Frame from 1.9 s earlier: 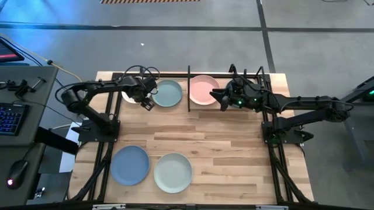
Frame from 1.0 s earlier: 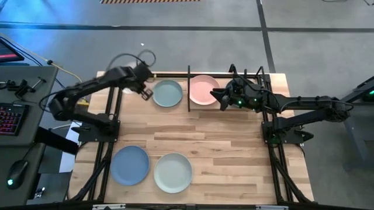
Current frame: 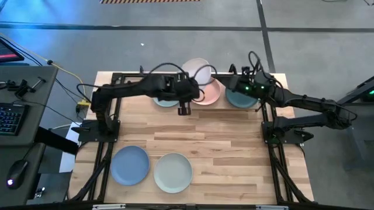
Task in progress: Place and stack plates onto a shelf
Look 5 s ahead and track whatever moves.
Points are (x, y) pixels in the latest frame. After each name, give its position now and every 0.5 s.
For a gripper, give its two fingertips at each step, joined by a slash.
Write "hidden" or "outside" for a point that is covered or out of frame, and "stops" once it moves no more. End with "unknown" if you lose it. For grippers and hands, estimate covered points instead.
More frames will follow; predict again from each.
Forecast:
small white plate: (196, 72) (200, 78) (203, 80) (201, 79) (200, 78) (199, 78) (200, 78) (204, 80) (212, 82) (209, 85) (206, 88)
robot's left gripper: (191, 93)/(191, 93) (196, 97)/(196, 97) (198, 99)/(198, 99) (198, 99)/(198, 99) (198, 97)/(198, 101) (197, 93)/(197, 99) (202, 85)/(202, 93) (178, 67)/(181, 76) (155, 57)/(159, 65) (152, 66)/(157, 73) (149, 63)/(154, 70)
robot's right gripper: (217, 77)/(218, 78) (215, 80)/(218, 83) (212, 82)/(215, 85) (213, 83)/(214, 84) (213, 83)/(214, 84) (214, 82)/(215, 83) (214, 82)/(215, 83) (217, 79)/(218, 79) (227, 83)/(227, 83) (222, 87)/(222, 87) (218, 88)/(218, 88)

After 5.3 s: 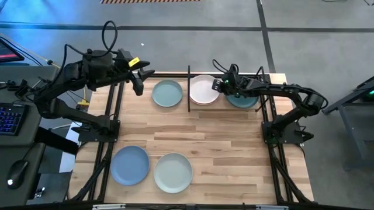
large blue plate: (130, 165) (130, 165) (130, 165) (130, 165) (130, 165) (130, 165) (130, 165) (133, 165) (149, 158) (167, 150) (179, 145)
large pale green plate: (173, 173) (173, 173) (173, 173) (173, 173) (173, 173) (173, 173) (173, 173) (182, 173) stops
robot's left gripper: (149, 63)/(154, 70) (149, 63)/(154, 70) (159, 87)/(160, 92) (158, 100)/(158, 105) (136, 145)/(137, 150) (137, 144)/(137, 151) (135, 144)/(135, 151) (134, 147)/(134, 147) (140, 136)/(140, 136) (158, 127)/(158, 127) (172, 127)/(172, 127)
robot's right gripper: (217, 89)/(219, 89) (222, 82)/(228, 83) (219, 93)/(223, 92) (214, 96)/(217, 93) (214, 96)/(217, 94) (214, 97)/(218, 94) (214, 97)/(218, 95) (214, 98)/(218, 96) (214, 101)/(217, 99) (199, 124)/(202, 123) (194, 136)/(199, 136)

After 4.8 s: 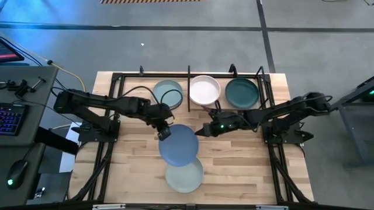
large blue plate: (178, 145) (181, 144) (184, 142) (197, 127) (215, 105) (230, 95) (241, 92) (245, 92) (245, 94) (242, 94) (241, 94)
robot's left gripper: (169, 128)/(169, 128) (172, 125)/(172, 125) (175, 125)/(175, 125) (168, 106)/(169, 108) (146, 84)/(147, 86) stops
robot's right gripper: (195, 134)/(199, 134) (194, 135)/(198, 136) (196, 135)/(196, 135) (199, 135)/(199, 135) (230, 104)/(230, 104) (242, 100)/(242, 101) (252, 98)/(253, 98) (258, 96)/(258, 96) (256, 97)/(258, 98) (254, 99)/(259, 102) (235, 98)/(239, 99)

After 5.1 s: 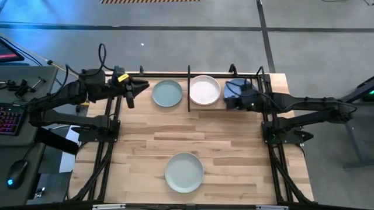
small light teal plate: (167, 93) (167, 93) (167, 93) (167, 93) (167, 93) (170, 97) (178, 106) (186, 115) (207, 115) (222, 100) (218, 90)
robot's left gripper: (148, 82)/(149, 84) (159, 92)/(159, 94) (161, 94)/(161, 96) (160, 102)/(161, 106) (164, 105)/(163, 109) (162, 107)/(162, 108) (151, 117)/(151, 117) (165, 134)/(165, 134) (197, 132)/(197, 132) (214, 117)/(214, 117) (214, 104)/(214, 104)
robot's right gripper: (225, 99)/(229, 99) (207, 92)/(209, 89) (207, 93)/(209, 90) (208, 91)/(209, 88) (208, 91)/(209, 89) (208, 92)/(209, 90) (208, 92)/(209, 90) (210, 83)/(211, 81) (222, 69)/(223, 68) (244, 64)/(244, 62) (241, 68)/(241, 66)

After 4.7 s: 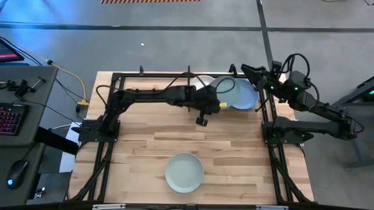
small light teal plate: (224, 92) (214, 89) (207, 87) stops
robot's left gripper: (216, 109)/(216, 109) (212, 103)/(212, 103) (207, 100)/(207, 100) (207, 99)/(207, 102) (212, 88)/(213, 94) (195, 91)/(196, 97) (163, 87)/(163, 93) (160, 91)/(159, 96) stops
robot's right gripper: (241, 67)/(242, 65) (240, 69)/(241, 67) (239, 71)/(240, 69) (239, 71)/(240, 69) (239, 71)/(240, 69) (237, 73)/(239, 71) (237, 75)/(238, 73) (237, 75)/(237, 73) (219, 96)/(219, 94) (202, 153)/(204, 151) (197, 163)/(200, 160)

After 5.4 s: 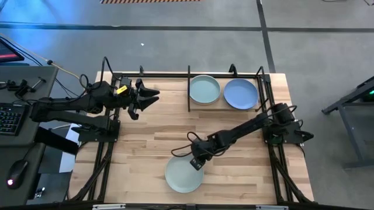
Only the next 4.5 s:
large pale green plate: (184, 173) (187, 174) (189, 174) (203, 150) (217, 125) (231, 100) (237, 95) (242, 92) stops
robot's right gripper: (197, 163)/(200, 160) (198, 159)/(199, 158) (200, 159)/(200, 159) (216, 140)/(216, 140) (235, 118)/(235, 118) (246, 109)/(246, 109) (253, 102)/(253, 102) (255, 101)/(255, 101) (254, 102)/(256, 103) (253, 100)/(257, 103)

